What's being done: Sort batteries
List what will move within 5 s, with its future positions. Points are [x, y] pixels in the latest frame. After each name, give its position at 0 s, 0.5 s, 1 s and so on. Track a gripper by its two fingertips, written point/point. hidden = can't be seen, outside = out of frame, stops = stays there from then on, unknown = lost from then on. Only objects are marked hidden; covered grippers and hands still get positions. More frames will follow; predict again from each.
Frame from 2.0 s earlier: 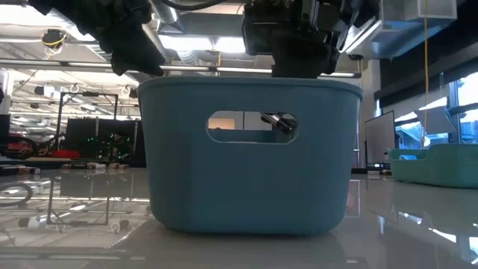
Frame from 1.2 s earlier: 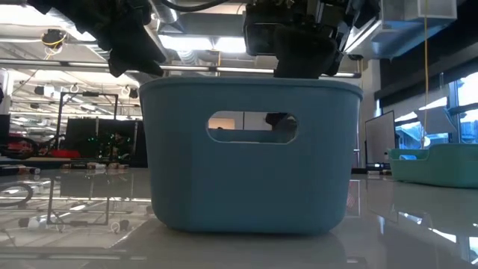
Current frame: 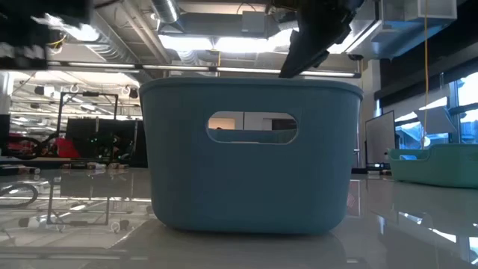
robot's left gripper: [15, 41]/[9, 11] outside outside outside outside outside [93, 71]/[92, 69] [224, 50]/[224, 45] [233, 99]/[234, 95] [222, 99]/[223, 95] [232, 106]/[232, 102]
robot's right gripper: [285, 74]/[283, 80] [279, 74]/[278, 79] [280, 76]/[279, 81] [281, 77]/[279, 81] [281, 78]/[279, 82] [283, 80]/[282, 84] [285, 81]/[283, 85] [337, 102]/[336, 103] [382, 91]/[380, 92] [440, 94]/[437, 94] outside

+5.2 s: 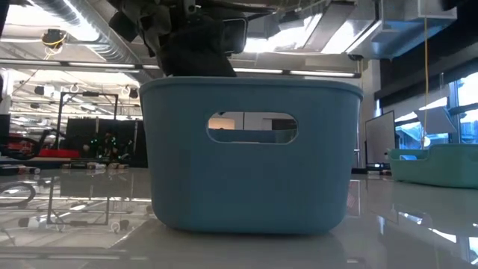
robot's left gripper: [236, 104]/[236, 100] [239, 97]/[239, 83] [244, 70]/[243, 41] [238, 53]/[238, 28] [236, 58]/[235, 33] [233, 62]/[232, 39] [231, 63]/[231, 40] [228, 67]/[228, 44] [230, 65]/[230, 43] [212, 69]/[209, 46] [162, 76]/[160, 62]
robot's right gripper: outside outside outside outside outside outside outside outside outside [342, 22]/[341, 27] [239, 96]/[239, 101]

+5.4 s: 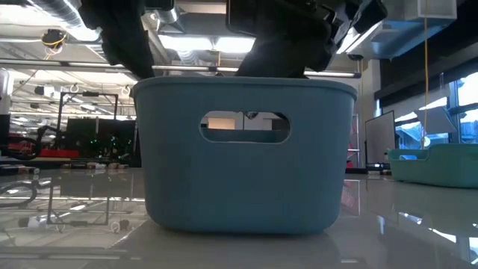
robot's left gripper: [153, 81]/[151, 68] [135, 91]/[133, 81] outside outside outside outside outside outside outside outside outside
robot's right gripper: [237, 92]/[237, 101] [240, 92]/[239, 106] [233, 30]/[231, 43] [244, 31]/[242, 43] [252, 41]/[250, 52] [255, 47]/[253, 58] [253, 51]/[252, 60] [254, 52]/[252, 61] [253, 53]/[252, 62] [257, 50]/[255, 60] [307, 38]/[305, 45]

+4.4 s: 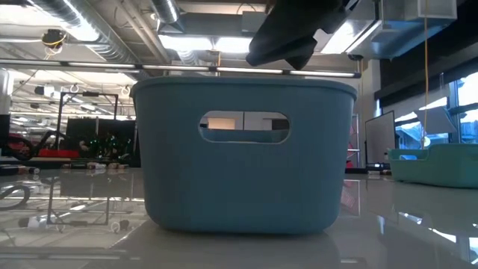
black and copper battery: hidden hidden hidden [13, 170] [27, 170] [41, 170] [46, 170] [46, 170] [41, 170] [37, 170] [36, 170]
black and copper battery: hidden hidden [79, 22] [188, 9] [219, 6] [249, 3] [263, 5] [265, 10] [280, 13] [396, 93] [431, 119]
robot's left gripper: outside outside [74, 54]/[69, 49] outside outside outside outside [267, 2]/outside [251, 23]/[255, 3] [208, 59]/[211, 43] [208, 58]/[211, 43]
robot's right gripper: [255, 51]/[253, 61] [291, 32]/[288, 41] [376, 42]/[376, 45] outside outside outside/[260, 2] outside/[256, 13] [257, 2]/[257, 9] [293, 24]/[293, 29] [410, 111]/[412, 113] [457, 139]/[460, 139]

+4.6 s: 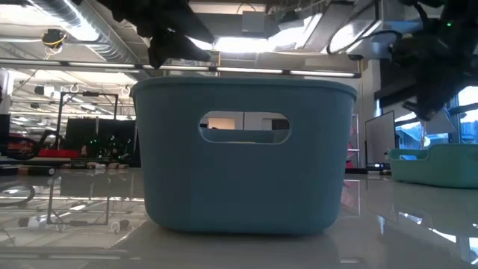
black and copper battery: [415, 107] [435, 122] [456, 137] hidden hidden hidden hidden hidden hidden hidden hidden
robot's left gripper: [208, 59]/[212, 44] [207, 57]/[210, 42] [206, 54]/[208, 37] [205, 53]/[207, 36] [205, 53]/[208, 37] [205, 53]/[208, 37] [205, 53]/[208, 38] [207, 51]/[210, 36] stops
robot's right gripper: [422, 117]/[425, 119] [455, 139]/[458, 139] [443, 141]/[448, 142] [462, 169]/[469, 169] [463, 174]/[473, 172] [415, 121]/[423, 120] outside outside outside outside outside

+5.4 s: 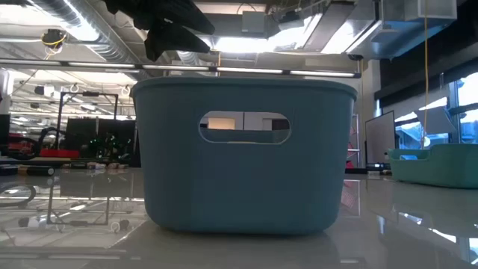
black and copper battery: hidden [344, 26] [284, 63] [254, 96] [224, 130] hidden hidden hidden hidden hidden hidden
robot's left gripper: [208, 50]/[212, 34] [210, 50]/[214, 34] [207, 55]/[211, 41] [205, 57]/[209, 43] [203, 60]/[207, 47] [202, 62]/[206, 49] [201, 63]/[205, 50] [199, 66]/[202, 54] stops
robot's right gripper: outside [341, 27]/[340, 30] [257, 94]/[257, 97] [239, 116]/[239, 118] [240, 137]/[240, 139] [243, 142]/[244, 146] [251, 117]/[252, 129] [407, 55]/[406, 60] outside outside outside

